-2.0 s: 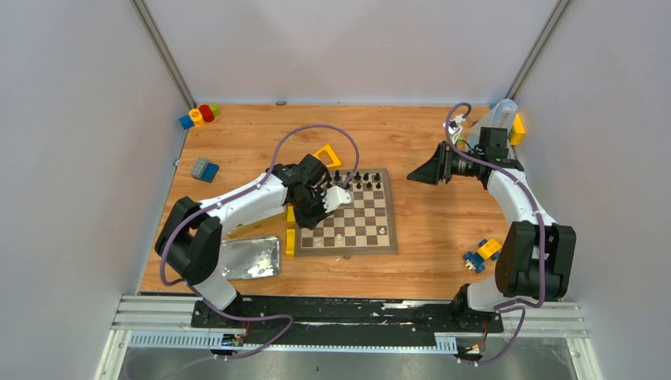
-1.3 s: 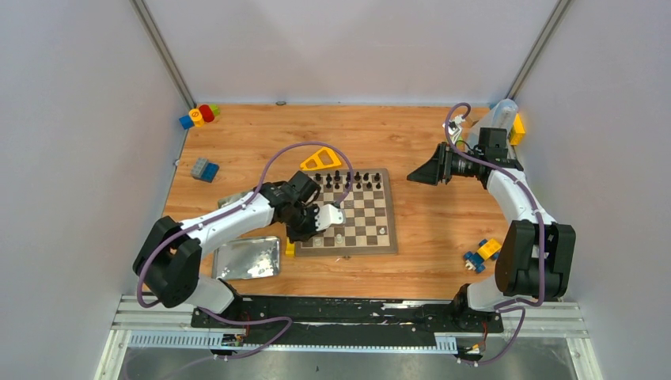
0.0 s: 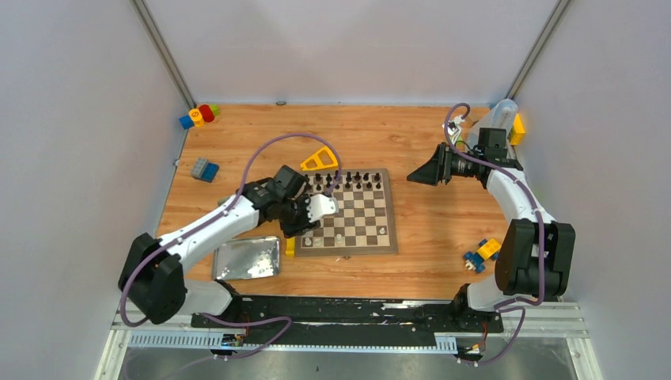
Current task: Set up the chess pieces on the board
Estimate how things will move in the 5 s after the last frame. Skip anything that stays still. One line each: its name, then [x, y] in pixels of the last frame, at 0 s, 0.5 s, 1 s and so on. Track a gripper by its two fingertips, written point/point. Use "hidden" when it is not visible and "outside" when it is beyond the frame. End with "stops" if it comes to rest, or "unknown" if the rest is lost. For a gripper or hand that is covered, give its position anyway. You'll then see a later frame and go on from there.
white chess pawn: hidden hidden hidden hidden hidden hidden hidden [257, 203] [293, 179] [341, 196] hidden
robot's left gripper: [301, 221]/[303, 234] [251, 200]/[262, 211] [244, 206]/[253, 213] [249, 203]/[254, 206] [251, 200]/[253, 201] [249, 204]/[256, 210] [251, 209]/[253, 211] [257, 197]/[258, 197] [300, 175]/[300, 175] [346, 194]/[346, 194] [352, 190]/[352, 190]
robot's right gripper: [408, 177]/[412, 174] [408, 177]/[412, 174] [408, 177]/[412, 174] [407, 177]/[412, 175] [407, 178]/[412, 176] [407, 178]/[412, 176] [407, 178]/[412, 176] [407, 178]/[412, 176] [390, 172]/[395, 167] [359, 198]/[365, 186] [346, 210]/[351, 198]

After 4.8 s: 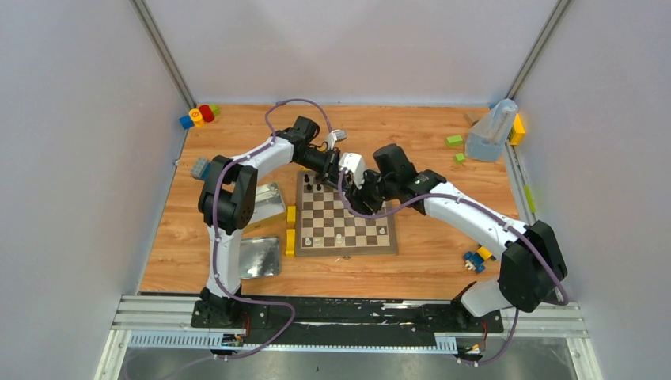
robot's left gripper: [350, 191]/[350, 191] [353, 191]/[353, 191] [353, 193]/[353, 193] [353, 194]/[353, 194] [353, 194]/[353, 194] [352, 195]/[354, 194] [349, 194]/[354, 192] [324, 173]/[331, 174] [301, 162]/[312, 168] [293, 164]/[305, 171] [291, 164]/[303, 172]
robot's right gripper: [350, 211]/[356, 198] [347, 207]/[352, 196] [348, 201]/[351, 193] [347, 201]/[350, 196] [348, 199]/[349, 196] [348, 199]/[349, 197] [349, 211]/[350, 209] [365, 236]/[365, 234] [384, 243]/[384, 242] [375, 233]/[375, 232] [372, 232]/[373, 230]

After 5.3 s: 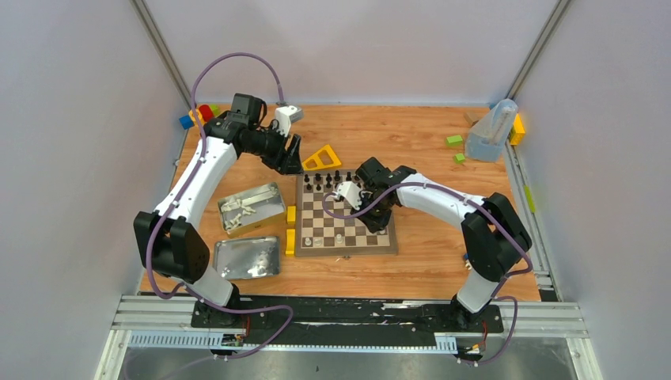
robot's left gripper: [291, 164]/[303, 172] [289, 165]/[301, 174] [267, 163]/[288, 176] [253, 189]/[275, 205] [258, 191]/[271, 198] [265, 189]/[276, 192] [265, 187]/[274, 188] [265, 186]/[270, 186] [258, 187]/[269, 190] [243, 192]/[254, 201] [244, 203]/[250, 212]
robot's right gripper: [372, 231]/[372, 229] [369, 233]/[373, 223] [368, 224]/[373, 210] [369, 216]/[375, 203] [371, 214]/[377, 202] [372, 214]/[378, 202] [372, 216]/[378, 205] [371, 220]/[377, 208] stops

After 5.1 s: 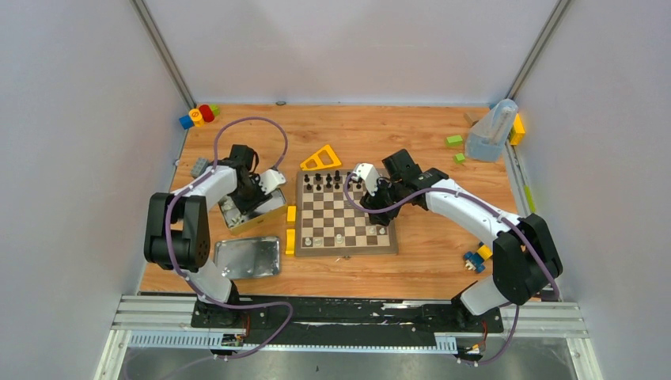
tall white chess piece: [236, 218] hidden hidden hidden hidden hidden hidden [237, 204] hidden hidden hidden
robot's left gripper: [244, 205]/[249, 213] [243, 206]/[244, 209] [240, 199]/[240, 199] [245, 197]/[252, 204] [239, 205]/[244, 213] [234, 210]/[238, 217] [233, 214]/[233, 215] [237, 202]/[238, 203] [297, 184]/[298, 186] [323, 185]/[323, 187] [325, 185]/[326, 187]
robot's right gripper: [372, 222]/[377, 211] [372, 224]/[378, 213] [372, 225]/[378, 214] [372, 225]/[378, 214] [373, 225]/[378, 215] [373, 226]/[378, 215] [373, 226]/[378, 216] [366, 212]/[371, 201] [345, 179]/[351, 168] [339, 180]/[341, 173] [336, 180]/[339, 176]

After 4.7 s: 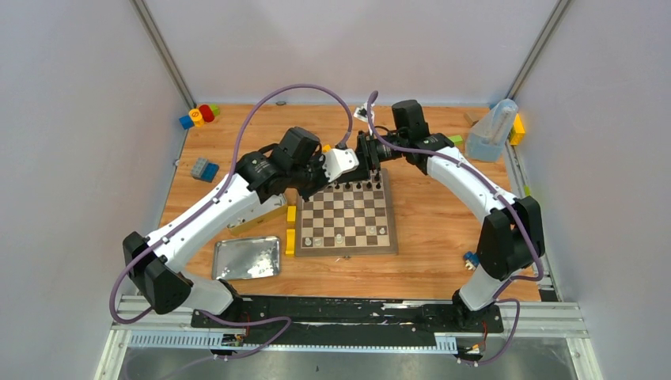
robot's left gripper: [323, 186]/[324, 187] [325, 185]/[326, 187] [325, 185]/[325, 187] [321, 172]/[332, 195] [316, 158]/[329, 177] [343, 161]/[347, 170] [348, 168]/[350, 173] [350, 170]/[351, 174] [351, 171]/[352, 173] stops
robot's right gripper: [338, 179]/[341, 173] [335, 182]/[337, 178] [331, 185]/[332, 184] [334, 183]/[334, 182] [357, 179]/[357, 177] [359, 177]/[358, 175] [360, 174]/[359, 172] stops

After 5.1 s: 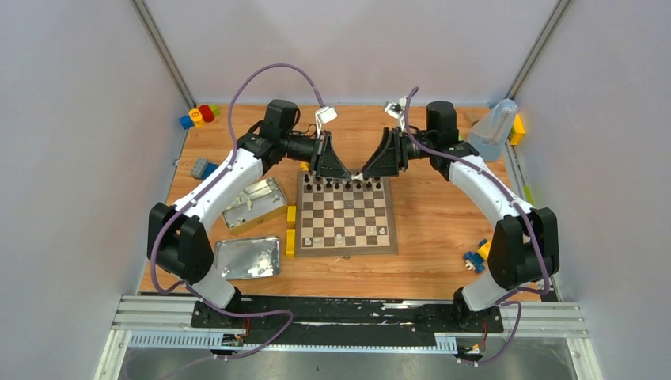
tall white chess piece: [356, 176] hidden hidden hidden hidden [350, 239] stops
robot's left gripper: [350, 177]/[351, 177] [328, 198]/[329, 199] [338, 206]/[338, 208] [348, 227]/[348, 228] [349, 237]/[349, 238] [350, 235]/[350, 237] [350, 236]/[350, 238] [351, 233]/[351, 240] stops
robot's right gripper: [364, 173]/[362, 168] [395, 168]/[398, 162] [409, 176]/[418, 166] [432, 168]/[446, 162] stops

